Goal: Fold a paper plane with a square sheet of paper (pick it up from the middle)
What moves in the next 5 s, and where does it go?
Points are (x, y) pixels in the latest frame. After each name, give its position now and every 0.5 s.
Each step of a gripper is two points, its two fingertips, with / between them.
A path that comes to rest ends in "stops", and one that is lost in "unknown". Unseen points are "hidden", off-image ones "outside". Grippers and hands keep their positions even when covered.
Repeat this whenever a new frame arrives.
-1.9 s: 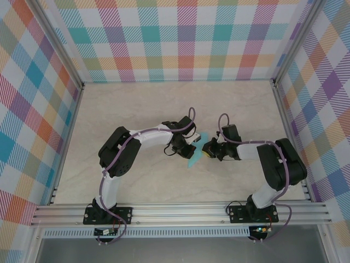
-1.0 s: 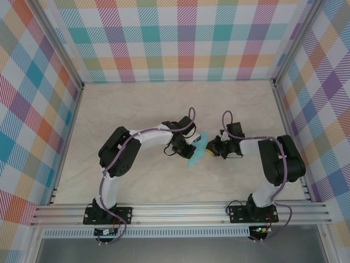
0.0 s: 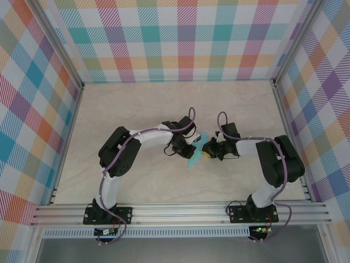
robot's left gripper: (190, 157)/(190, 157) (190, 157)/(190, 157) (189, 156)/(191, 157) (185, 149)/(187, 149) (189, 152)/(189, 152) stops
robot's right gripper: (201, 151)/(202, 152) (198, 155)/(199, 156) (196, 157)/(197, 157) (196, 157)/(197, 158) (196, 157)/(197, 157) (192, 155)/(193, 156) (186, 163)/(186, 164) (186, 162)/(187, 162) (190, 158)/(190, 159) (196, 150)/(197, 151) (201, 147)/(201, 148)

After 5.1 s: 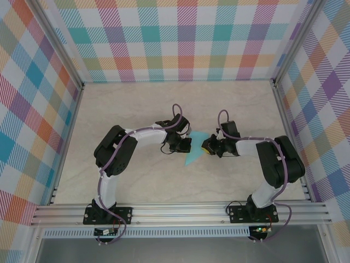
robot's left gripper: (188, 151)/(188, 151) (188, 151)/(188, 151) (188, 151)/(188, 151) (185, 149)/(189, 150) (182, 136)/(194, 135) (182, 129)/(199, 123) (182, 125)/(199, 118) (179, 131)/(195, 126) (186, 141)/(191, 140) (187, 145)/(191, 144) (188, 154)/(194, 154)
robot's right gripper: (201, 147)/(202, 148) (202, 148)/(203, 149) (203, 148)/(204, 149) (205, 144)/(208, 147) (204, 145)/(208, 149) (205, 145)/(209, 149) (204, 149)/(208, 153) (203, 150)/(208, 153) (201, 145)/(206, 149) (197, 144)/(201, 147) (197, 148)/(199, 150)

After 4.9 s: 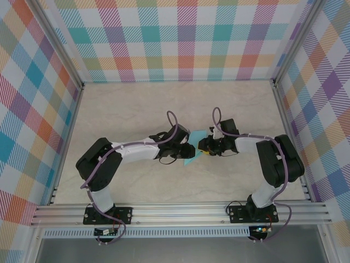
robot's right gripper: (197, 148)/(200, 150) (196, 147)/(197, 147) (196, 147)/(197, 148) (196, 147)/(197, 148) (196, 147)/(197, 148) (196, 146)/(197, 147) (196, 147)/(196, 147) (196, 147)/(196, 147) (196, 146)/(198, 148) (199, 138)/(211, 145) (200, 145)/(202, 147)

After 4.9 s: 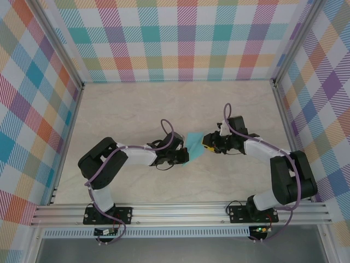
robot's right gripper: (201, 143)/(205, 146) (194, 145)/(196, 147) (190, 145)/(191, 146) (189, 144)/(190, 146) (189, 145)/(190, 146) (189, 144)/(190, 146) (188, 143)/(190, 145) (186, 143)/(188, 144) (186, 144)/(187, 145) (186, 144)/(187, 145) (186, 141)/(188, 143)

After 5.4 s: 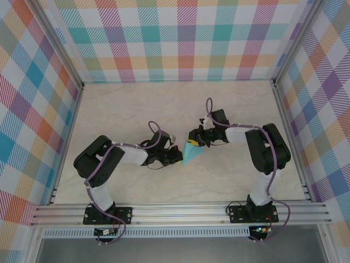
robot's left gripper: (182, 158)/(183, 158) (182, 158)/(182, 158) (180, 159)/(182, 158) (179, 160)/(182, 159) (178, 160)/(179, 160) (185, 155)/(187, 154) (185, 160)/(186, 159) (183, 161)/(184, 161) (180, 163)/(181, 162) (176, 166)/(177, 166) (185, 153)/(187, 152)

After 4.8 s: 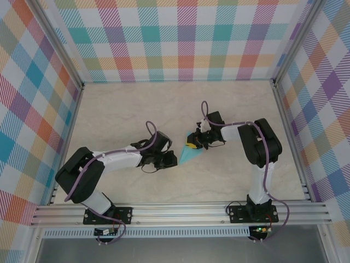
robot's left gripper: (175, 164)/(176, 164) (189, 154)/(190, 154) (187, 156)/(187, 156) (185, 155)/(186, 155) (183, 155)/(183, 155) stops
robot's right gripper: (186, 144)/(187, 145) (186, 144)/(187, 145) (185, 143)/(187, 145) (185, 144)/(187, 145) (185, 144)/(187, 145) (193, 132)/(194, 133) (185, 148)/(186, 148) (186, 150)/(187, 150) (190, 144)/(191, 145) (194, 141)/(195, 141) (198, 132)/(200, 133)

